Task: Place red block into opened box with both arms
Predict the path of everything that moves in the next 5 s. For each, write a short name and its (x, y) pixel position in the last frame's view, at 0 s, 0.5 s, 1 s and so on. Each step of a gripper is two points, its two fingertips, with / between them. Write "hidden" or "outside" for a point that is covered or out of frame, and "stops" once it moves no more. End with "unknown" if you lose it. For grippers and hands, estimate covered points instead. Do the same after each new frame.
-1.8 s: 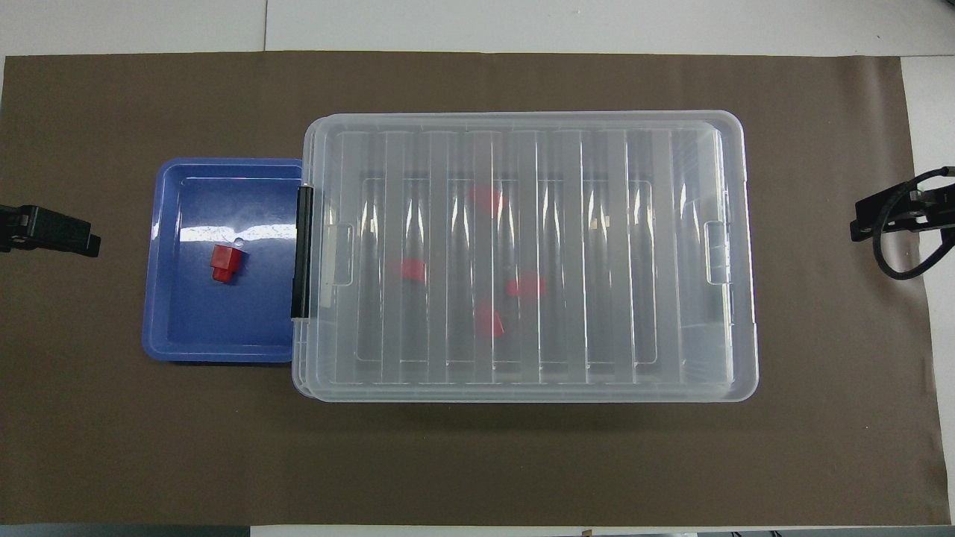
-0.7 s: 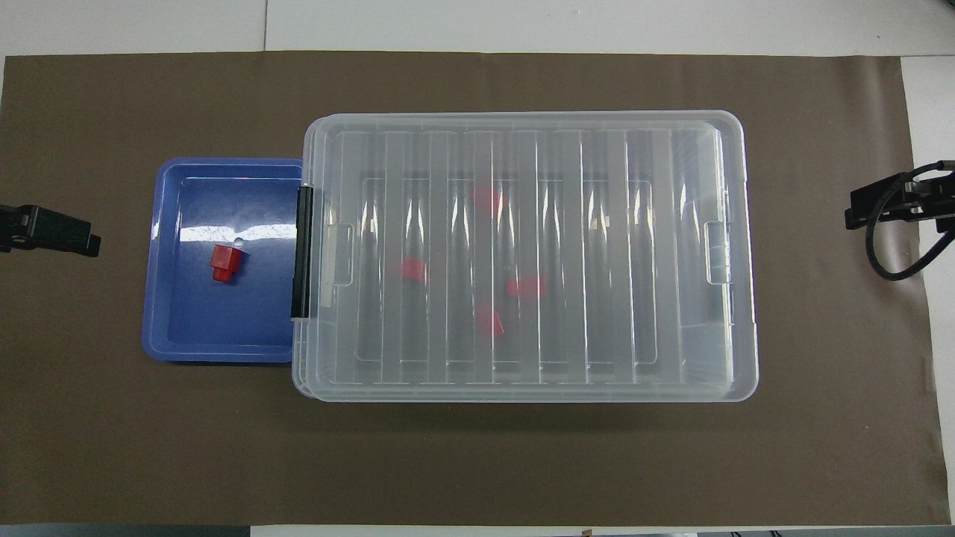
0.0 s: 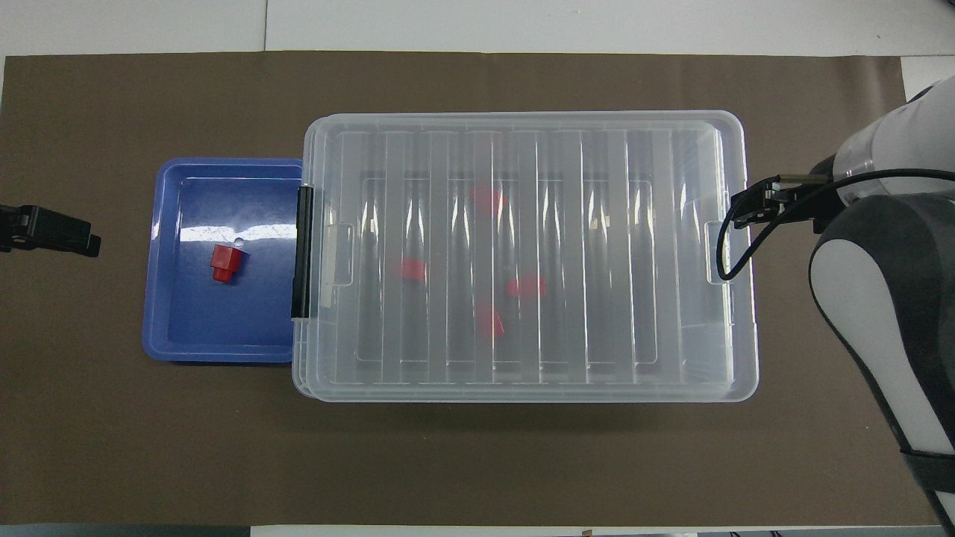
clear plastic lid: (531, 257) (531, 257) (533, 257) (559, 257) (612, 258) (652, 260) (693, 261) (714, 264) stops
red block: (225, 263) (225, 263) (225, 263) (225, 263) (225, 263) (225, 263) (225, 263) (223, 264) (215, 265) (258, 272) (370, 289)
robot's left gripper: (85, 244)/(5, 241) (85, 244)/(5, 241) (96, 242)/(17, 239) (156, 247)/(88, 244) (212, 254)/(154, 249) (243, 253)/(190, 247) (246, 255)/(197, 248) (233, 256)/(215, 253) (212, 251)/(191, 247) (271, 257)/(245, 254) (388, 273)/(365, 272)
robot's right gripper: (815, 223)/(743, 219) (781, 236)/(716, 232) (782, 245)/(719, 241) (819, 244)/(756, 242) (881, 242)/(819, 245) (923, 238)/(860, 246) outside/(898, 254) outside/(919, 262) outside/(919, 255) outside/(898, 237) (895, 237)/(819, 239)

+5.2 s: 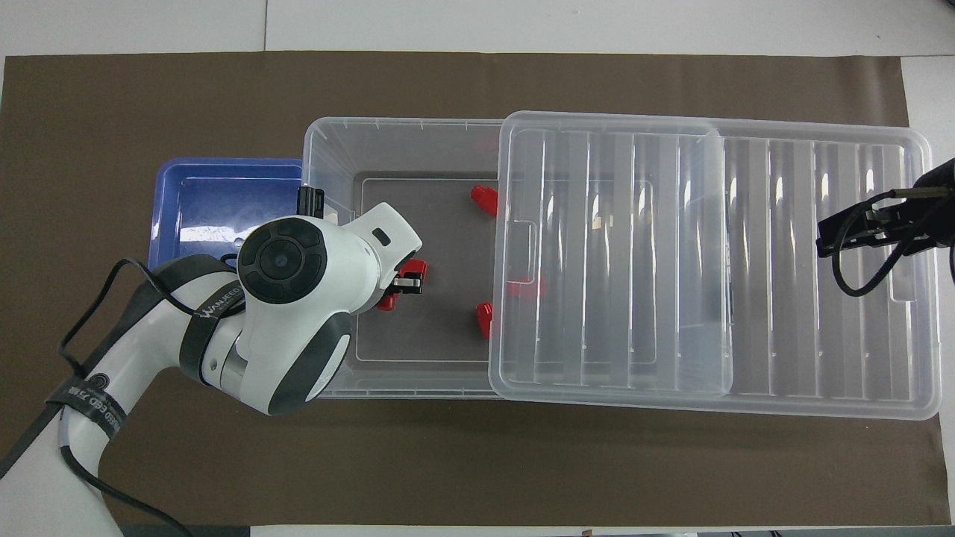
clear plastic lid: (715, 264) (715, 264) (715, 264) (715, 264) (715, 264) (715, 264) (712, 264) (691, 261) (661, 258) (627, 257) (589, 257)
red block: (388, 292) (393, 301) (403, 307) stops
robot's left gripper: (395, 279)/(374, 278) (399, 291)/(379, 290) (418, 296)/(385, 294) (418, 289)/(357, 285) (312, 273)/(241, 276) (195, 232)/(122, 233) (145, 234)/(68, 233) (124, 241)/(47, 242) (105, 242)/(27, 245) stops
robot's right gripper: (901, 246)/(824, 247) (899, 246)/(822, 247) (907, 244)/(831, 244) (930, 238)/(902, 237) outside outside (935, 255)/(934, 255) (913, 248)/(912, 248) (881, 242)/(881, 242) (851, 239)/(850, 239) (815, 236)/(814, 236)

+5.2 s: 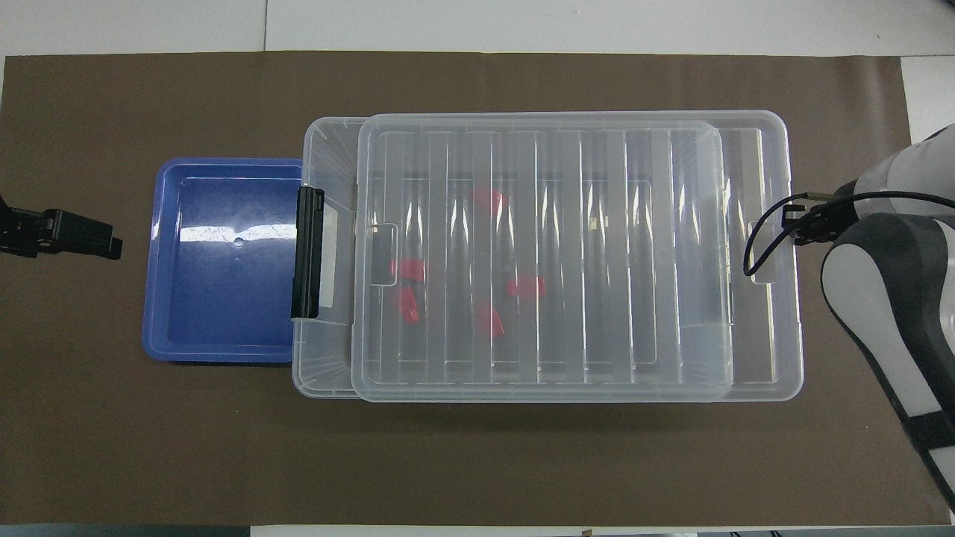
clear plastic lid: (576, 257) (552, 257) (538, 257) (533, 257) stops
robot's right gripper: (798, 235)/(798, 235) (769, 236)/(768, 235) (760, 236)/(759, 236) (755, 240)/(754, 240) (754, 240)/(754, 240) (750, 240)/(750, 240) (797, 250)/(781, 246) (932, 244)/(851, 240) (946, 233)/(862, 234) stops

